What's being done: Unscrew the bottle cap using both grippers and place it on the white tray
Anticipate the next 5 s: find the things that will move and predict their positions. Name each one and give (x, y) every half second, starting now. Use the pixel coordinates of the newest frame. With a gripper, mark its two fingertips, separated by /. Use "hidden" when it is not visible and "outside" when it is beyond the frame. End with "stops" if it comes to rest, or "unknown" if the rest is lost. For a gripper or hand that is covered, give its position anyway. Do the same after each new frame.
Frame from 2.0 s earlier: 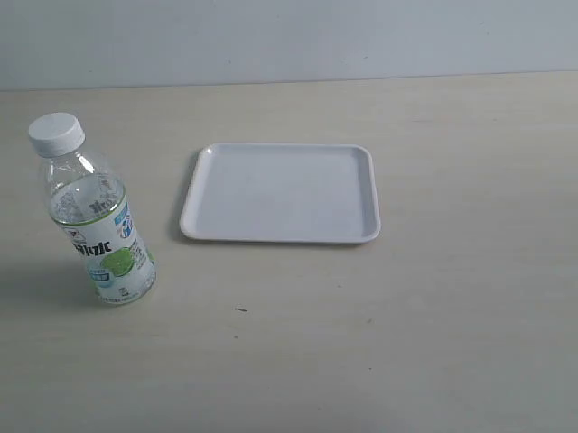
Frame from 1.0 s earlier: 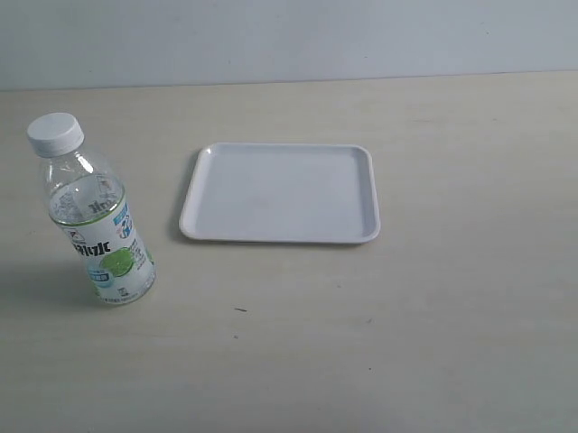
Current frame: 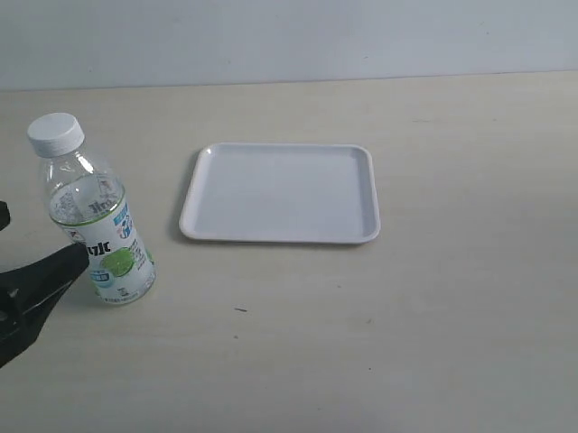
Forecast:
clear plastic bottle with lime label: (98, 223) (98, 223) (98, 223) (98, 223) (99, 221) (105, 214) (116, 203) (167, 181) (186, 188) (191, 205) (193, 212)
white bottle cap: (56, 134) (56, 134) (56, 134) (56, 134) (60, 133) (67, 124) (76, 110) (149, 86) (176, 90) (187, 107) (191, 115)
robot's left gripper: (12, 213)/(86, 255) (33, 208)/(105, 246) (93, 205)/(150, 233) (107, 228)/(159, 257) (115, 240)/(165, 271) (126, 234)/(163, 259) (137, 223)/(171, 253) (188, 189)/(216, 224) (201, 203)/(226, 240) (206, 219)/(227, 261) (207, 226)/(226, 268)

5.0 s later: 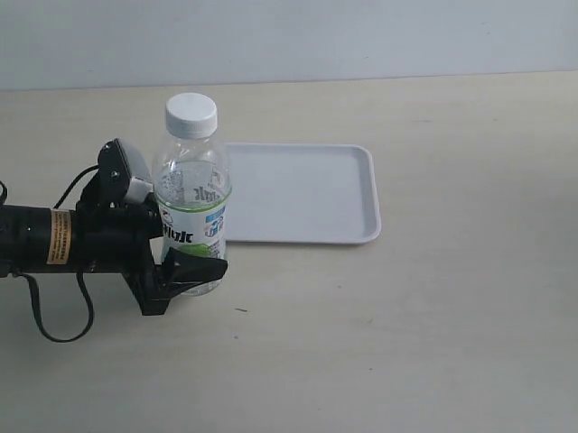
clear plastic bottle with lime label: (193, 212) (204, 218) (214, 225) stops
white bottle cap: (191, 115) (217, 127) (242, 139) (241, 140) (239, 140) (244, 140) stops
robot's left gripper: (207, 226)/(226, 268) (197, 227)/(217, 269) (213, 241)/(229, 287) (209, 242)/(226, 287) stops
robot's right gripper: outside outside (433, 82)/(440, 81) (307, 104)/(355, 95) (225, 82)/(277, 68) (220, 132)/(270, 112) (222, 137)/(270, 119) (227, 157)/(274, 140) (223, 147)/(270, 130) (226, 146)/(268, 131) (229, 152)/(265, 138)

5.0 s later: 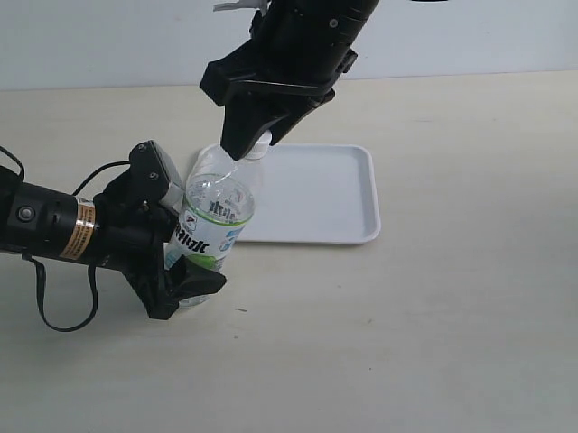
robot's left gripper: (205, 239)/(223, 284) (205, 239)/(223, 284) (205, 239)/(223, 284) (205, 239)/(223, 284) (205, 240)/(223, 284) (205, 240)/(223, 284) (206, 240)/(224, 285) (209, 241)/(227, 285) (211, 242)/(228, 287) (213, 243)/(229, 289) (220, 241)/(236, 286)
robot's right gripper: (229, 152)/(265, 138) (219, 153)/(262, 137) (219, 152)/(260, 137) (219, 144)/(261, 129) (220, 147)/(260, 131) (225, 147)/(258, 134) (236, 155)/(248, 126) (250, 160)/(235, 122) (263, 158)/(222, 123) (265, 165)/(216, 113) (238, 169)/(242, 114)

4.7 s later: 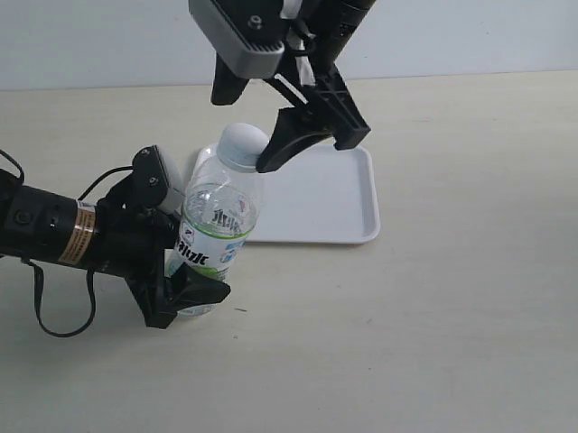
white bottle cap: (244, 147) (243, 144) (243, 141) (242, 138) (242, 138) (240, 136) (238, 137) (240, 140) (242, 141) (241, 135) (241, 134)
robot's right gripper: (261, 171)/(222, 107) (230, 163)/(249, 119) (219, 157)/(259, 126) (218, 154)/(263, 128) (229, 153)/(269, 129) (228, 150)/(258, 133) (242, 159)/(245, 126) (260, 161)/(229, 123) (263, 158)/(224, 124) (250, 177)/(220, 99) (211, 144)/(274, 113)

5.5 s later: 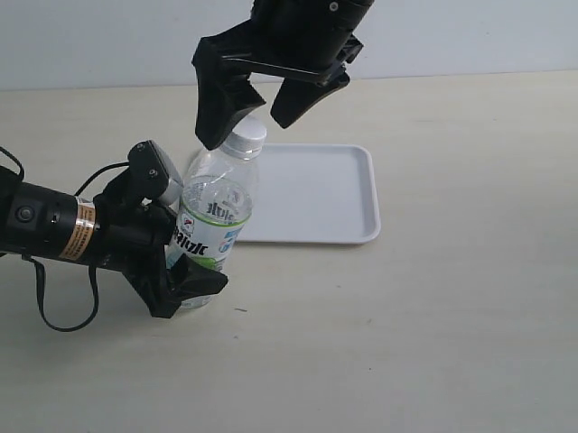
robot's right gripper: (206, 140)/(275, 122) (217, 142)/(269, 129) (223, 142)/(264, 131) (227, 144)/(260, 130) (245, 153)/(252, 121) (266, 153)/(240, 115) (272, 148)/(233, 115) (281, 158)/(231, 111) (246, 163)/(272, 112) (205, 132)/(266, 109) (216, 143)/(271, 126)

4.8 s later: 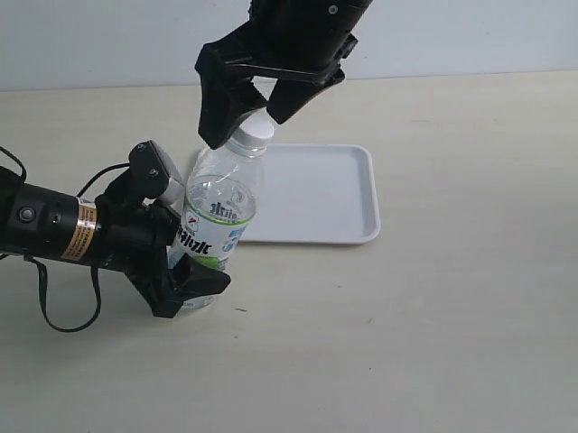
clear plastic bottle with lime label: (216, 222) (216, 222) (216, 218) (214, 208) (203, 198) (179, 184) (176, 186) (172, 185) (172, 184) (172, 184) (175, 200)
white bottle cap: (250, 129) (250, 130) (245, 117) (238, 81) (261, 34) (344, 44) (334, 141) (329, 173) (326, 182) (325, 190) (325, 190)
robot's left gripper: (209, 241)/(228, 284) (209, 241)/(228, 284) (211, 239)/(230, 281) (215, 234)/(233, 277) (203, 216)/(229, 257) (191, 207)/(222, 241) (197, 210)/(227, 243) (194, 208)/(225, 240) (194, 208)/(225, 240) (194, 208)/(225, 240) (192, 223)/(223, 254)
robot's right gripper: (209, 139)/(271, 119) (228, 141)/(264, 130) (237, 148)/(256, 123) (247, 106)/(223, 61) (266, 43)/outside (330, 86)/(352, 67) (320, 164)/(341, 150) (317, 184)/(338, 171) (314, 192)/(334, 180) (308, 198)/(340, 177) (302, 143)/(335, 123)

